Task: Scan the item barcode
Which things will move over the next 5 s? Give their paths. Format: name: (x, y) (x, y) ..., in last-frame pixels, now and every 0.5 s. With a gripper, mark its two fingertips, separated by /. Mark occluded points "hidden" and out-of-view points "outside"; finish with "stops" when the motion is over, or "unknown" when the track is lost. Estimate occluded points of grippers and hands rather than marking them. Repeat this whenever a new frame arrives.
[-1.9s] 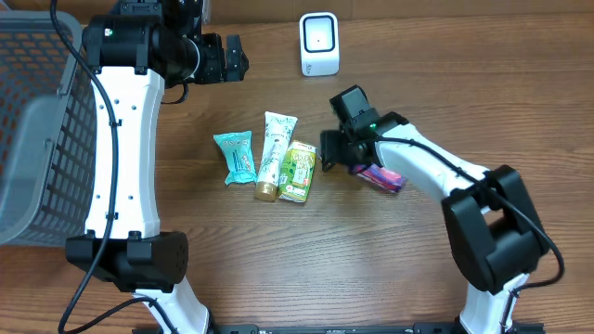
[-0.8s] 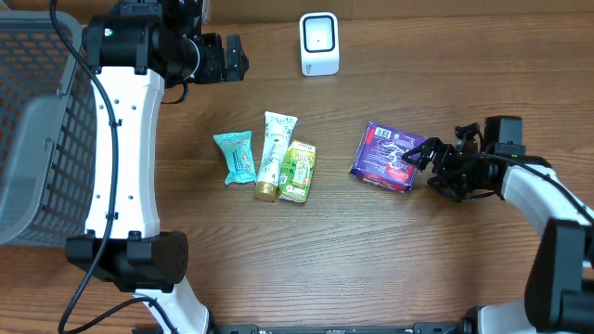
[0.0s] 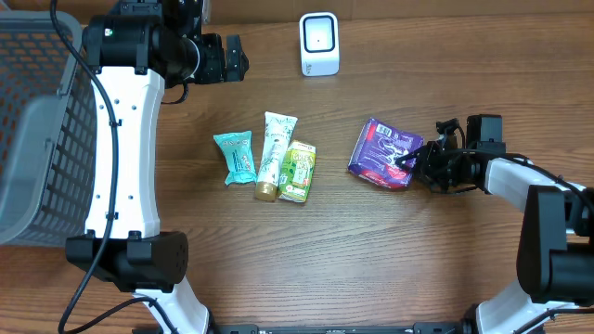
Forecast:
purple packet: (385, 154) (376, 121) (386, 110) (390, 2) (365, 3) (349, 7) (336, 11) (381, 25) (427, 39) (472, 100) (503, 139)
robot's right gripper: (398, 167)/(401, 169) (398, 129)/(400, 129) (406, 119)/(407, 119) (414, 0)/outside outside (337, 10)/(337, 9) (342, 14)/(342, 14) (349, 27)/(349, 26) (454, 59)/(455, 59) (492, 144)/(492, 145) (503, 148)/(526, 178)

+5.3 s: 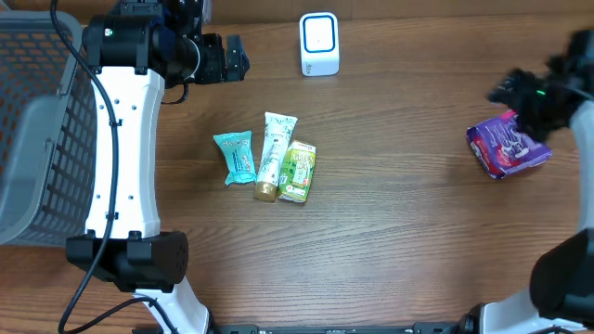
green pouch: (297, 172) (297, 172) (297, 171) (306, 171) (328, 170) (351, 170) (352, 168) (354, 168) (351, 167) (347, 165) (344, 165)
robot's right gripper: (479, 99)/(512, 123) (311, 145)/(346, 150) (310, 168)/(326, 174) (298, 177)/(300, 179) (368, 162)/(371, 162) (348, 181)/(369, 173) (342, 159)/(374, 154) (374, 153)/(388, 155) (360, 154)/(377, 156) (348, 162)/(384, 158) (347, 163)/(369, 142)

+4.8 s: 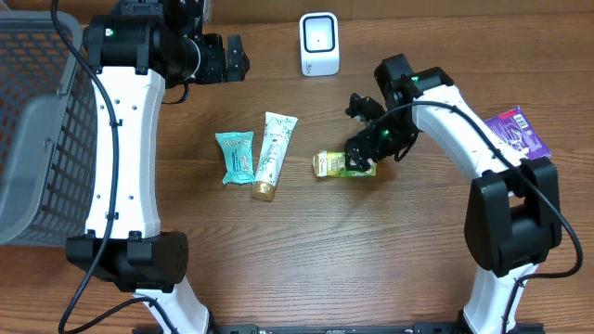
green pouch: (344, 164) (344, 165) (344, 166) (344, 167) (345, 139) (347, 104) (343, 76) (337, 49) (332, 28) hidden (316, 28)
robot's right gripper: (352, 172)/(381, 152) (349, 169)/(368, 153) (347, 178)/(370, 168) (356, 188)/(378, 172) (354, 188)/(361, 183) (343, 140)/(347, 141) (377, 79)/(377, 85) (386, 46)/(386, 47) (343, 47)/(354, 43) (327, 23)/(336, 19) (325, 41)/(333, 37)

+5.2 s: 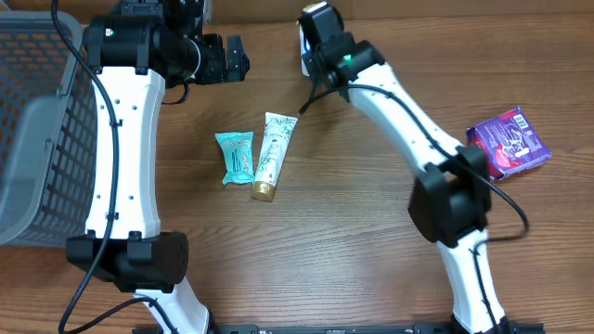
green pouch: (316, 28) (427, 111) (459, 137) (466, 136) stops
white tube with gold cap: (273, 155) (273, 155) (273, 155) (273, 155) (273, 155) (286, 158) (308, 162) (308, 161) (312, 160) (295, 159) (298, 161)
robot's right gripper: (330, 56)/(337, 51) (430, 119)/(439, 118) (461, 149)/(474, 153) (419, 80)/(455, 93) (287, 126)/(319, 128) (282, 158)/(307, 157) (306, 168)/(329, 157) (296, 184)/(311, 161) (314, 175)/(323, 162) (319, 174)/(322, 171) (302, 171)/(304, 171)

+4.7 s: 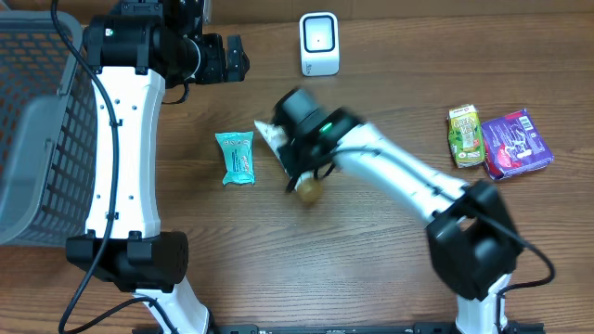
white tube with gold cap: (289, 159) (303, 163) (324, 157) (344, 151) (344, 151) (357, 144) (358, 149) (356, 157) (353, 165) (354, 175) (355, 179)
robot's right gripper: (294, 166)/(297, 164) (311, 170)/(314, 170) (335, 166)/(348, 164) (341, 137)/(380, 124) (332, 151)/(332, 151) (335, 158)/(335, 158) (348, 150)/(348, 150) (373, 94)/(373, 94) (337, 136)/(337, 136) (313, 168)/(313, 168) (404, 157)/(404, 157)

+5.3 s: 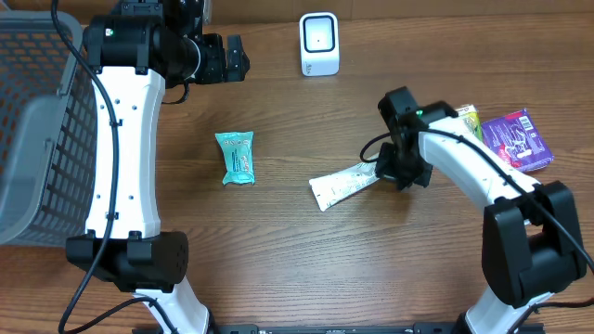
white tube with gold cap: (355, 179) (351, 176) (348, 172) (344, 169) (325, 166) (319, 165) (317, 166) (310, 168) (334, 170) (340, 166) (345, 166)
robot's right gripper: (399, 184)/(399, 184) (373, 138)/(373, 138) (370, 158)/(370, 158) (369, 155)/(369, 155) (359, 166)/(359, 166) (338, 161)/(365, 171) (314, 170)/(337, 179) (310, 183)/(313, 185) (347, 179)/(351, 178) (335, 180)/(350, 175) (353, 155)/(383, 154)

